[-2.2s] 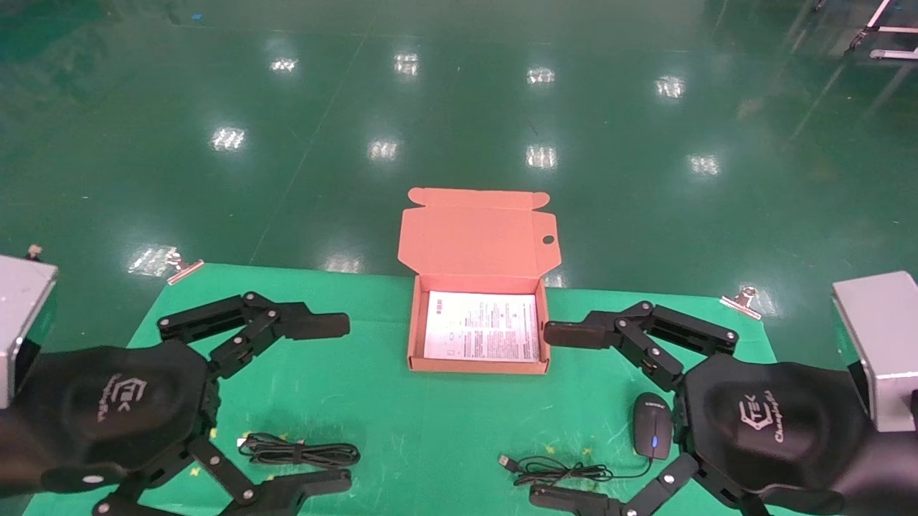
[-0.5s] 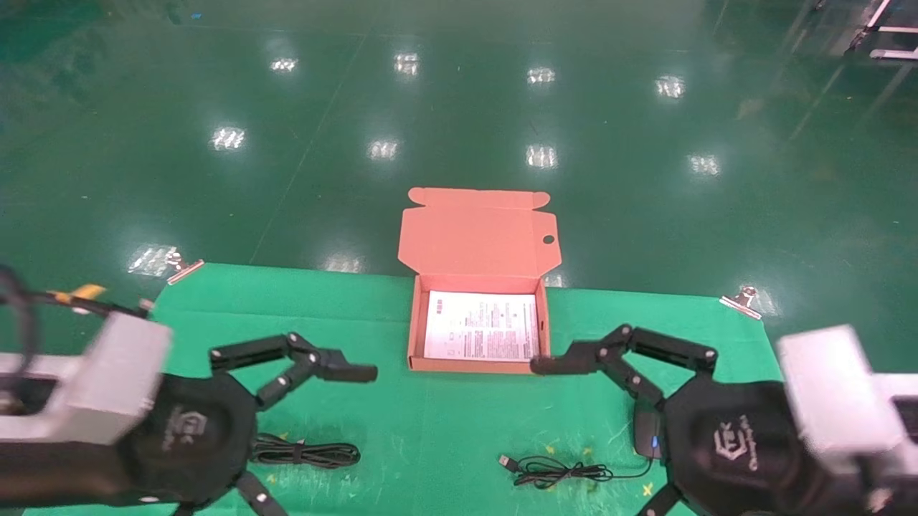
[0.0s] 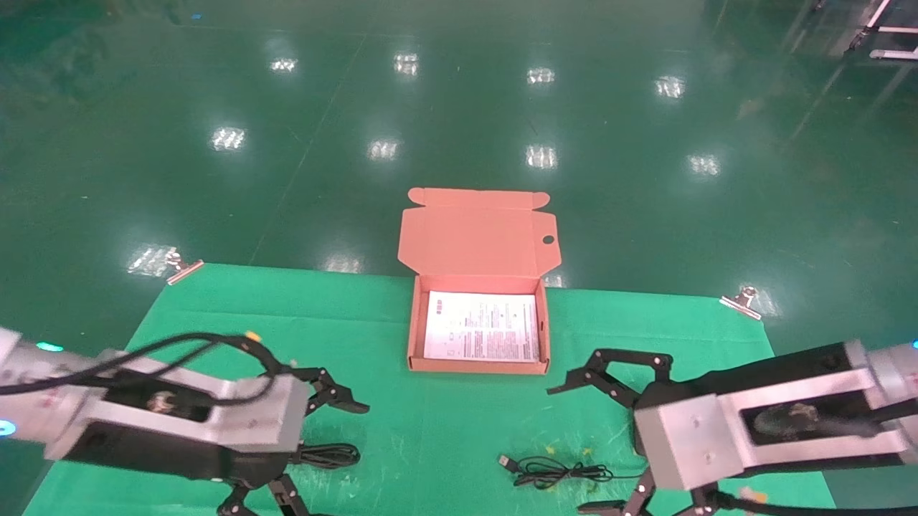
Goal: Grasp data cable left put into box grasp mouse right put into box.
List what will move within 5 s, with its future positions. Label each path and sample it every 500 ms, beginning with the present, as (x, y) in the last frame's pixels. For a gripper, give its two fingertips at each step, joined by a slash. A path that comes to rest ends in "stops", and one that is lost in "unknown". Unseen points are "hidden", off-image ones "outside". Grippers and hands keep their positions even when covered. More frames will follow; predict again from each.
coiled black data cable: (298, 451) (298, 451) (298, 451) (298, 451) (298, 451) (298, 451) (298, 451) (298, 451) (300, 450) (300, 442) (294, 387)
black wired mouse: (651, 426) (651, 426) (651, 426) (651, 426) (651, 426) (651, 426) (651, 426) (651, 426) (651, 425) (650, 425) (650, 407)
robot's left gripper: outside/(360, 430) (294, 493)/(322, 425) (285, 484)/(309, 421) (284, 482)/(301, 422) (282, 480)/(294, 422) (278, 488)/(290, 431) (279, 487)/(290, 433) (283, 480)/(291, 438) (288, 469)/(292, 449) (290, 463)/(291, 454) (286, 413)/(287, 405)
robot's right gripper: (582, 515)/(557, 422) (623, 502)/(584, 434) (603, 507)/(573, 442) (579, 501)/(556, 440) (583, 488)/(561, 431) (590, 489)/(570, 434) (588, 487)/(570, 436) (584, 481)/(570, 442) (578, 470)/(572, 452) (575, 463)/(574, 458) (597, 401)/(597, 398)

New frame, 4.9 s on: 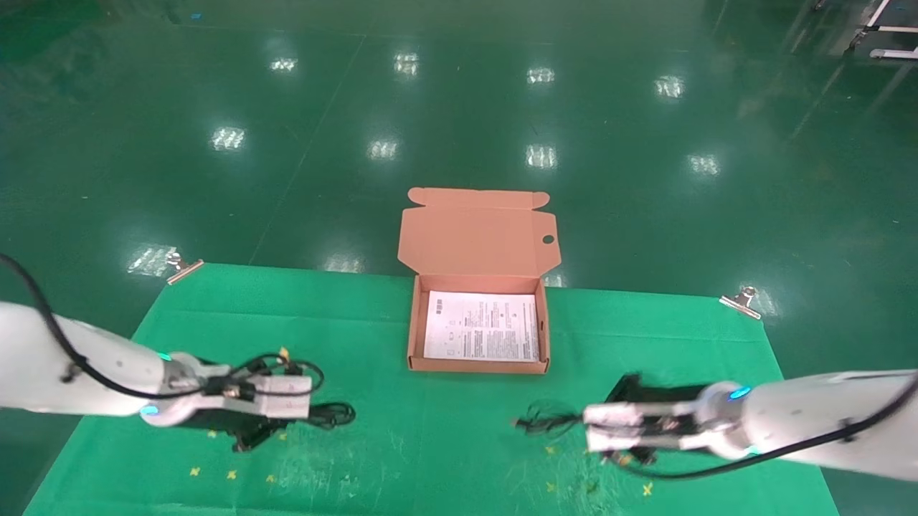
coiled black data cable: (294, 414) (306, 285) (335, 161) (336, 153) (308, 208) (288, 217) (284, 219) (285, 219) (300, 224) (371, 246) (443, 268)
black wired mouse: (645, 429) (619, 319) (520, 211) (541, 179) (488, 221) (471, 260) (463, 290) (457, 317) (453, 339) (457, 341) (462, 344)
robot's left gripper: (286, 433)/(288, 424) (299, 302)/(299, 293) (328, 177)/(327, 168) (321, 167)/(321, 158) (288, 218)/(288, 209) (268, 230)/(268, 221) (267, 230)/(267, 222) (267, 230)/(267, 222) (268, 230)/(268, 222) (325, 243)/(325, 234) (416, 269)/(417, 262)
robot's right gripper: (589, 426)/(589, 423) (602, 252)/(602, 249) (522, 108)/(522, 104) (507, 96)/(507, 93) (484, 140)/(484, 137) (461, 192)/(461, 189) (440, 240)/(441, 237) (460, 276)/(461, 274) (475, 288)/(476, 285) (508, 261)/(512, 247) (580, 216)/(594, 182)

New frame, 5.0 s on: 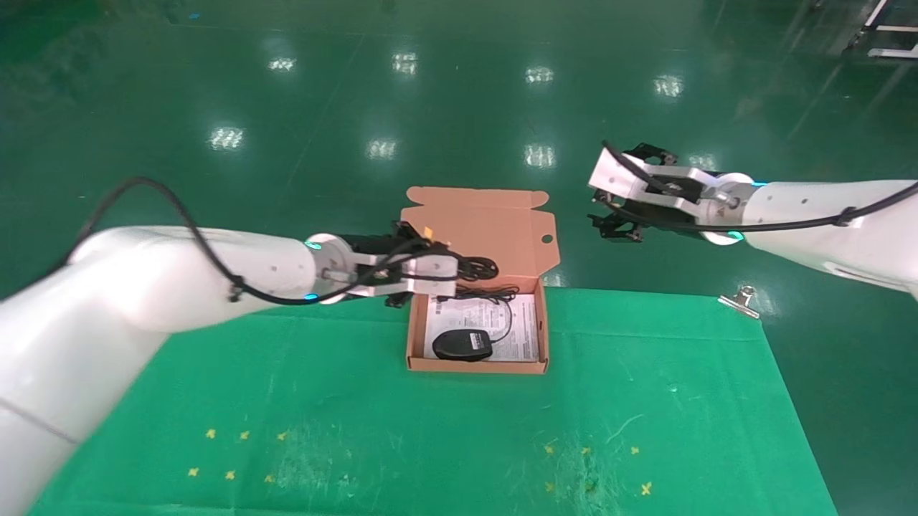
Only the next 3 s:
coiled black data cable: (443, 268) (472, 298) (472, 316) stops
robot's left gripper: (416, 269)/(417, 262) (454, 299)/(456, 292) (456, 316)/(457, 310) (452, 318)/(454, 310) (448, 314)/(452, 294) (420, 224)/(420, 182) (421, 271)/(409, 219)
robot's right gripper: (580, 216)/(594, 182) (613, 217)/(634, 165) (624, 225)/(646, 167) (619, 225)/(642, 167) (621, 220)/(644, 161) (627, 182)/(652, 118) (606, 257)/(631, 201)

